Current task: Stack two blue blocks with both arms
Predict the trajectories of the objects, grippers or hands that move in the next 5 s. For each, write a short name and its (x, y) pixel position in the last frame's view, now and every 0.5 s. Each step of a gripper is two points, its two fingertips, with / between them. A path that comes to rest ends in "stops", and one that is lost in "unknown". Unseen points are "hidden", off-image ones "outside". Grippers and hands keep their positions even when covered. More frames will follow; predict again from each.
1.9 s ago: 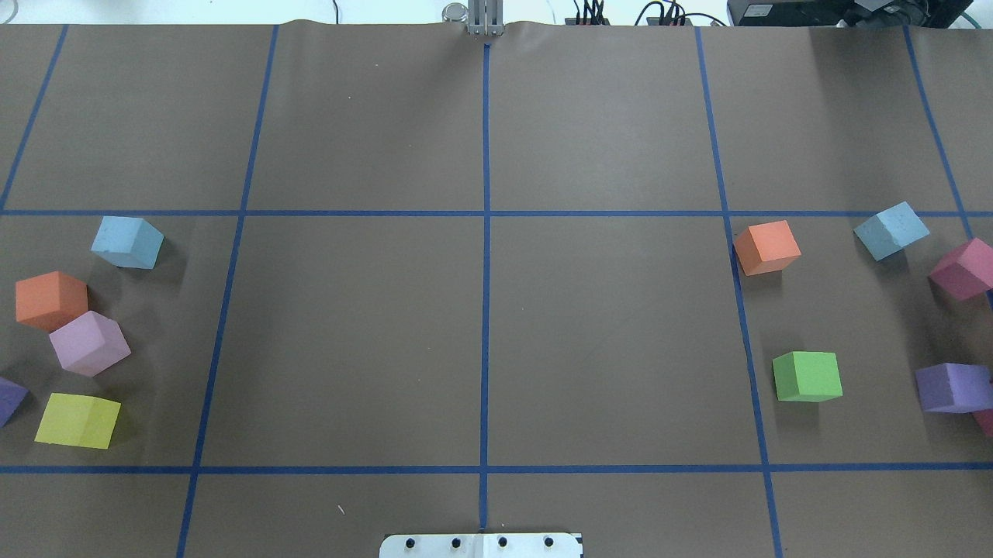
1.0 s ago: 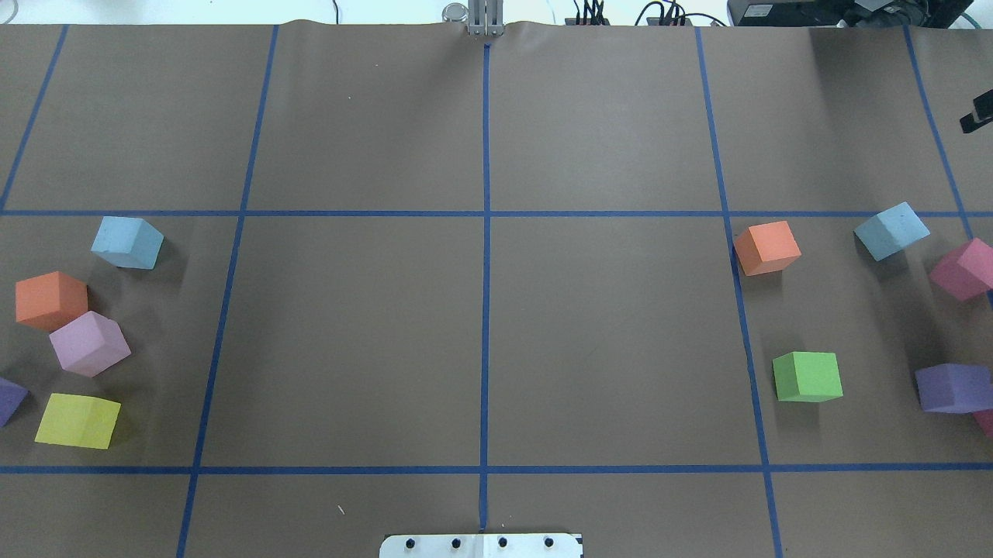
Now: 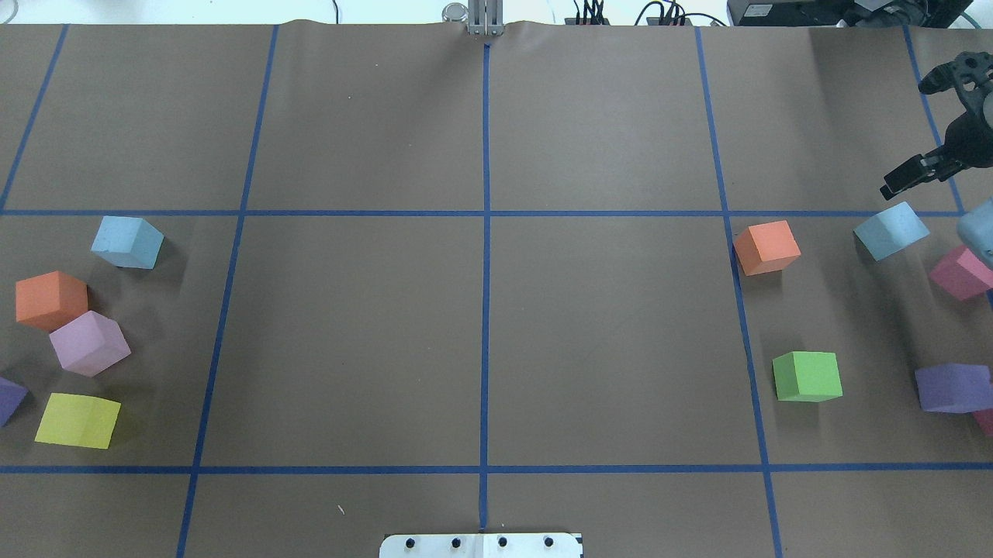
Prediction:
light blue block: (892, 231) (892, 231) (892, 231) (892, 231) (892, 231) (882, 231) (858, 185) (811, 164) (627, 234) (563, 269) (510, 299)
robot's left gripper: outside outside outside outside outside outside outside outside/(10, 163) (62, 177)/(117, 185) (94, 192)/(148, 202) (84, 201)/(136, 215)
robot's right gripper: (886, 193)/(937, 176) (883, 199)/(930, 182) (868, 208)/(915, 193) (864, 227)/(911, 212) (861, 233)/(905, 218) (861, 233)/(889, 222) (836, 185)/(866, 176) (724, 167)/(762, 165) (601, 224)/(638, 226) (533, 268)/(568, 270) (493, 289)/(526, 292)

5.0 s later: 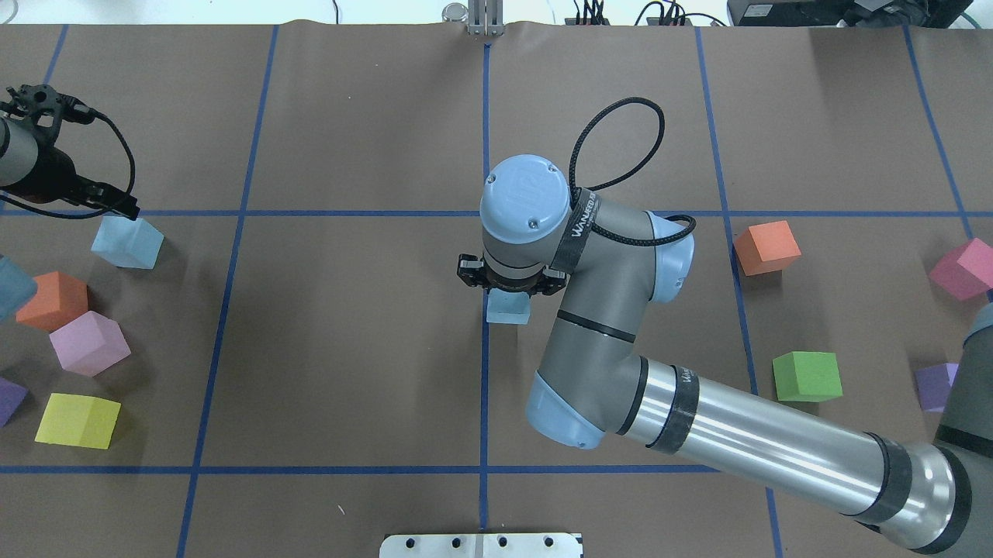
light blue block: (127, 242) (127, 242) (127, 242) (127, 242) (133, 241) (170, 231) (275, 215) (395, 269) (470, 295) (491, 296) (492, 290)
robot's left gripper: (84, 201)/(136, 215) (85, 213)/(137, 227) (97, 213)/(149, 224) (103, 227)/(154, 238) (111, 237)/(156, 247) (153, 228)/(186, 233) (264, 210)/(302, 208) (392, 273)/(431, 268) (463, 300)/(502, 296) (473, 297)/(512, 294) (472, 289)/(511, 288)
robot's right gripper: (492, 289)/(526, 292) (485, 290)/(518, 293) (475, 283)/(516, 287) (464, 256)/(523, 263) (469, 238)/(528, 245) (534, 192)/(595, 199) (665, 148)/(725, 149) (788, 120)/(849, 117) (851, 109)/(911, 104) (860, 118)/(920, 114) (861, 119)/(921, 114)

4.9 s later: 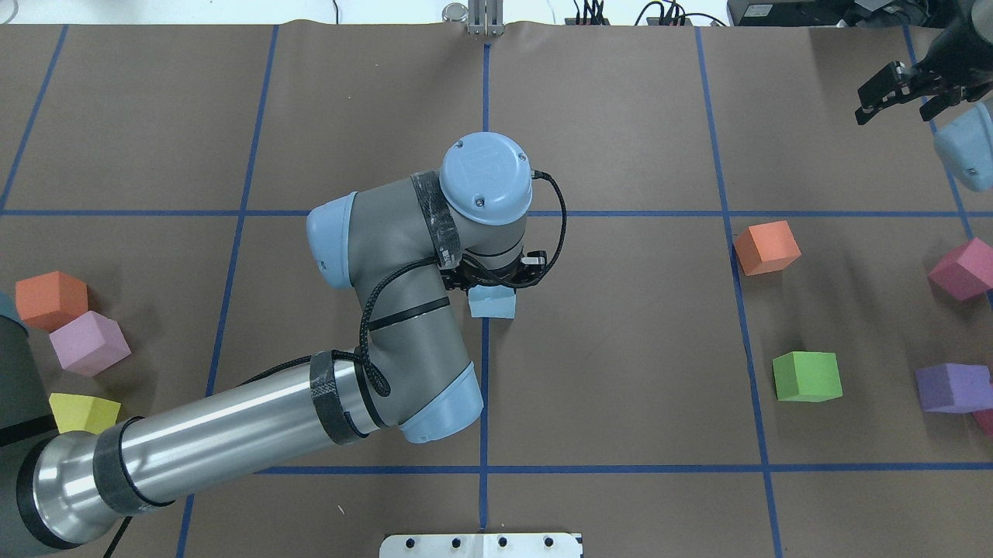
robot's left gripper: (472, 290)/(510, 289) (473, 283)/(512, 281) (471, 280)/(518, 278) (448, 232)/(511, 228) (297, 95)/(362, 96) (65, 43)/(128, 50) outside outside outside outside outside
robot's right gripper: (861, 119)/(921, 114) (861, 119)/(921, 114) (860, 119)/(921, 114) (861, 120)/(921, 115) (864, 123)/(924, 119) (866, 124)/(926, 119) (904, 118)/(967, 117) (948, 118)/outside (956, 120)/outside (963, 132)/outside (970, 145)/outside

